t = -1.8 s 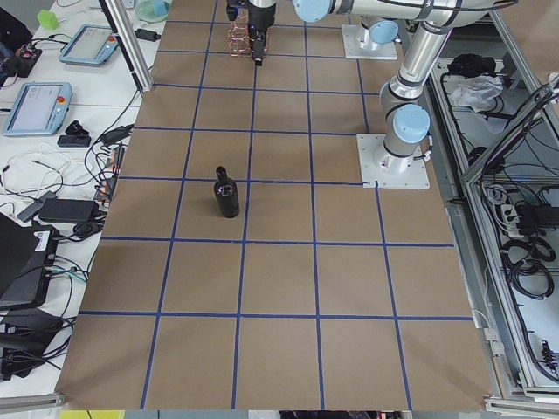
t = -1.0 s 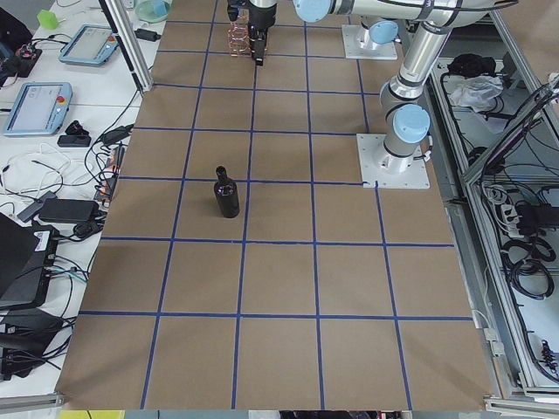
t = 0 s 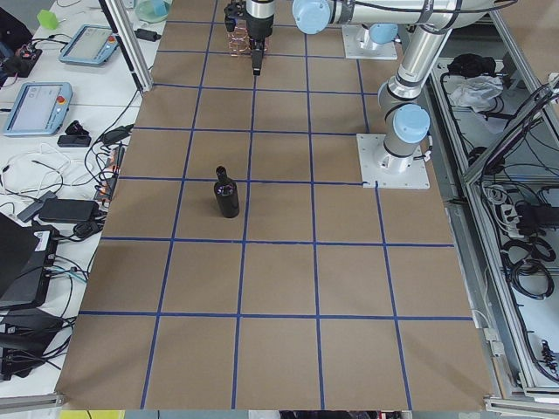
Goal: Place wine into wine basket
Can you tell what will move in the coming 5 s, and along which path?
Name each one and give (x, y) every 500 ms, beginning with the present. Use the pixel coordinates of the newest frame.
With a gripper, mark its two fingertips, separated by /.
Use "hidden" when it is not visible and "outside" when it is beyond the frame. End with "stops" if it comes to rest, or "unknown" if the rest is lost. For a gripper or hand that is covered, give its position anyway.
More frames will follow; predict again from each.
dark wine bottle: (226, 194) (226, 194) (226, 194) (226, 194) (226, 194) (226, 194) (226, 194) (226, 190) (224, 180) (223, 169) (232, 136)
robot's left gripper: (255, 80)/(257, 61) (248, 122)/(248, 100) (241, 168)/(241, 144) (225, 181)/(225, 156) (214, 180)/(215, 155) (214, 185)/(215, 164) (218, 185)/(219, 166) (221, 181)/(222, 167) (222, 179)/(223, 171) (220, 158)/(221, 150) (224, 104)/(223, 97)

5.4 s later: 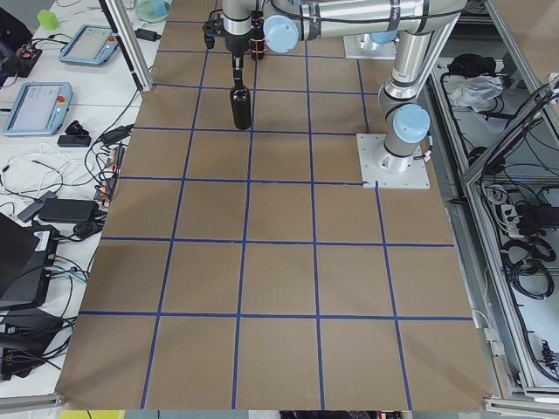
dark wine bottle: (240, 105) (270, 91) (279, 89) (285, 89) (289, 89) stops
robot's left gripper: (245, 80)/(245, 73) (268, 70)/(268, 64) (278, 70)/(278, 64) (286, 69)/(286, 63) (289, 69)/(289, 63) (289, 69)/(289, 64) (287, 70)/(287, 56) (275, 66)/(273, 50) (257, 88)/(253, 69) (244, 114)/(241, 93) (240, 130)/(237, 109)
robot's right gripper: outside outside outside outside outside outside outside outside outside outside (294, 34)/(295, 21)

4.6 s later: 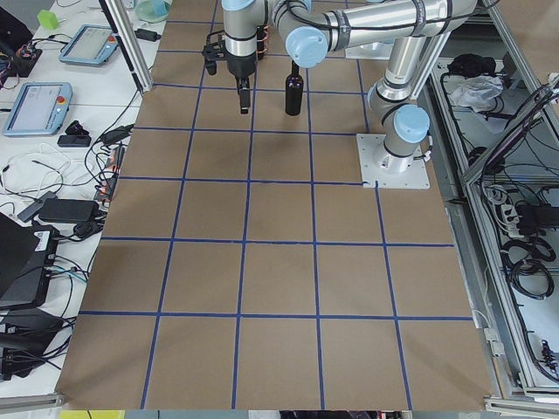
robot's left gripper: (243, 116)/(240, 96) (239, 132)/(237, 111) (239, 143)/(236, 121) (236, 151)/(235, 130) stops
robot's right gripper: (285, 0)/outside (296, 41)/(297, 28) (303, 69)/(305, 55) (300, 74)/(302, 59) (291, 73)/(293, 59) (289, 76)/(291, 62) (291, 77)/(293, 63) (292, 77)/(294, 65) (293, 75)/(294, 68) (294, 74)/(295, 69) (294, 70)/(294, 65)

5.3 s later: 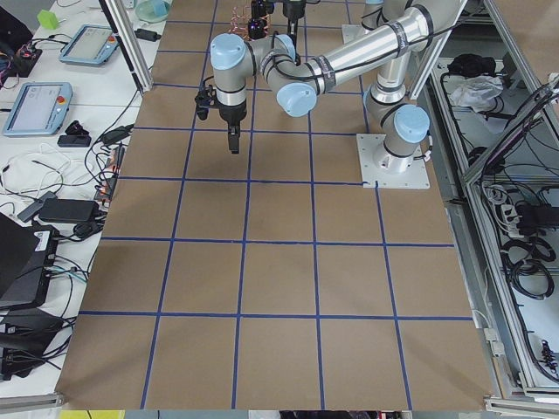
robot's left gripper: (235, 153)/(236, 132) (236, 154)/(236, 133) (236, 138)/(233, 118) (240, 94)/(238, 75) (240, 85)/(239, 67) (241, 79)/(240, 61) (245, 71)/(245, 51) (252, 74)/(253, 55) (259, 74)/(262, 57) stops
robot's right gripper: (290, 52)/(291, 47) (288, 0)/outside outside outside outside outside outside outside stops

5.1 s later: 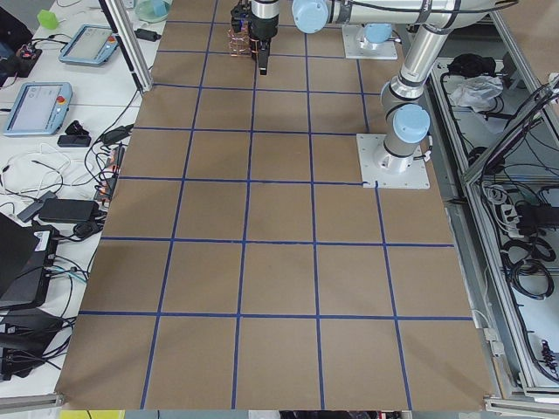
robot's right gripper: outside outside outside outside outside outside (256, 1)/outside (257, 4)/(257, 0) (255, 5)/outside outside outside

